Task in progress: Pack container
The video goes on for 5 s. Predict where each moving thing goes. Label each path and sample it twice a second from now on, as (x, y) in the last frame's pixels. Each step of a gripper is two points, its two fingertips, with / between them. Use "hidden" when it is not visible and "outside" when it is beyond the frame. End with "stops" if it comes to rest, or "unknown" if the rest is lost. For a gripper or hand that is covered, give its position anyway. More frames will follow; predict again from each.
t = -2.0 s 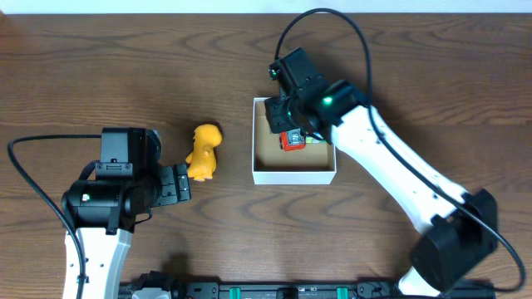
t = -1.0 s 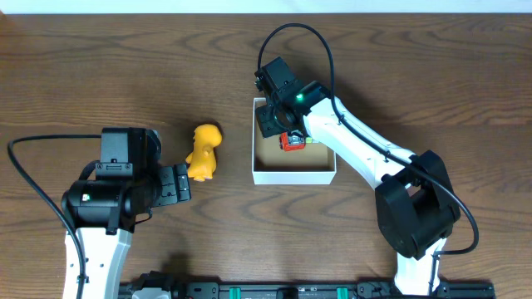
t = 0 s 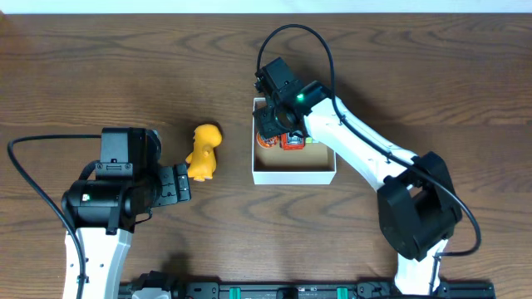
robot's left gripper: (141, 185)/(184, 180) (139, 185)/(185, 180) (116, 183)/(164, 175) (106, 161)/(149, 151) (127, 173)/(165, 165) (136, 178)/(163, 172) (142, 178)/(158, 174) (146, 144)/(162, 142) (267, 120)/(280, 132) (304, 143)/(312, 154) (309, 147)/(319, 161)
robot's right gripper: (261, 126)/(284, 119) (375, 79)/(423, 94) (401, 137)/(440, 162) (392, 158)/(430, 179) stops

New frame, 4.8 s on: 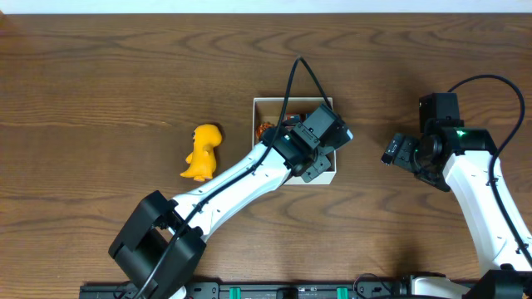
blue ball: hidden hidden hidden (293, 160) (299, 160) (312, 157) (315, 152) (316, 152) (316, 153) (317, 154) (318, 161)
yellow toy dinosaur: (203, 153) (203, 153) (203, 153) (203, 153) (203, 153) (202, 153) (204, 157) (241, 158) (277, 160) (291, 162) (287, 169)
robot's left gripper: (310, 148)/(317, 160) (305, 142)/(322, 166) (303, 141)/(321, 166) (177, 113)/(218, 124) (176, 138)/(213, 140) (190, 156)/(210, 157) (194, 152)/(202, 152) (258, 118)/(262, 122) (290, 155)/(291, 158) (285, 150)/(294, 169) (279, 140)/(294, 173)

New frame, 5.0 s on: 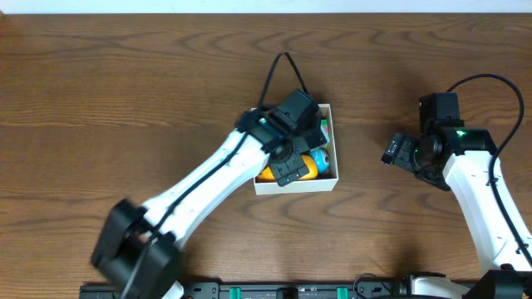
robot's left gripper: (279, 140)/(294, 173) (273, 123)/(299, 161) (273, 142)/(299, 170) (269, 141)/(297, 168) (238, 120)/(274, 147) (139, 112)/(184, 101) (134, 120)/(178, 108) (133, 124)/(178, 112) stops
robot's right gripper: (392, 156)/(431, 176) (392, 156)/(431, 176) (392, 157)/(431, 176) (392, 157)/(431, 176) (390, 153)/(429, 170) (342, 116)/(383, 114) (341, 125)/(383, 120) (315, 144)/(326, 139) (295, 158)/(295, 158) (294, 168)/(294, 168) (291, 168)/(291, 168)

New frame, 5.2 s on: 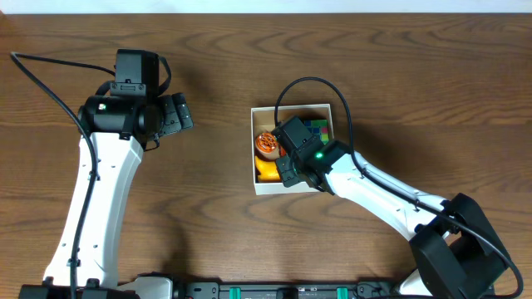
robot's left gripper: (133, 126)/(178, 114) (133, 126)/(178, 114) (133, 126)/(178, 114) (133, 126)/(178, 115) (133, 126)/(178, 115) (133, 126)/(178, 115) (133, 126)/(178, 115) (133, 126)/(178, 115) (133, 114)/(179, 114) (134, 137)/(184, 137) (114, 185)/(167, 181)
robot's right gripper: (290, 167)/(290, 167) (285, 167)/(292, 165) (283, 160)/(293, 156) (281, 165)/(287, 162) (280, 177)/(286, 173) (277, 180)/(282, 177) (270, 173)/(284, 165) (300, 121)/(319, 117) (389, 94)/(430, 109) (420, 139)/(462, 161) (401, 184)/(441, 203)

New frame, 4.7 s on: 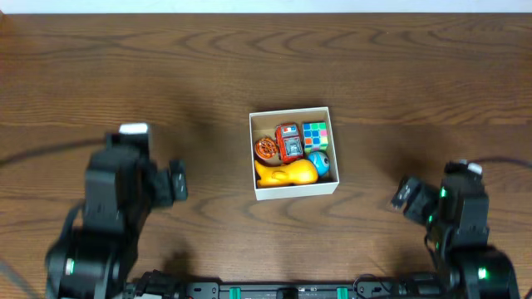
robot's left gripper: (124, 162)/(176, 160) (111, 189)/(164, 183) (110, 189)/(163, 183) (110, 188)/(163, 183) (110, 189)/(164, 183) (110, 188)/(164, 183) (110, 189)/(164, 183) (104, 212)/(155, 202) (123, 171)/(168, 163) stops
robot's right gripper: (404, 177)/(445, 197) (401, 185)/(441, 203) (401, 185)/(441, 203) (401, 179)/(446, 185) (375, 171)/(420, 164) stops

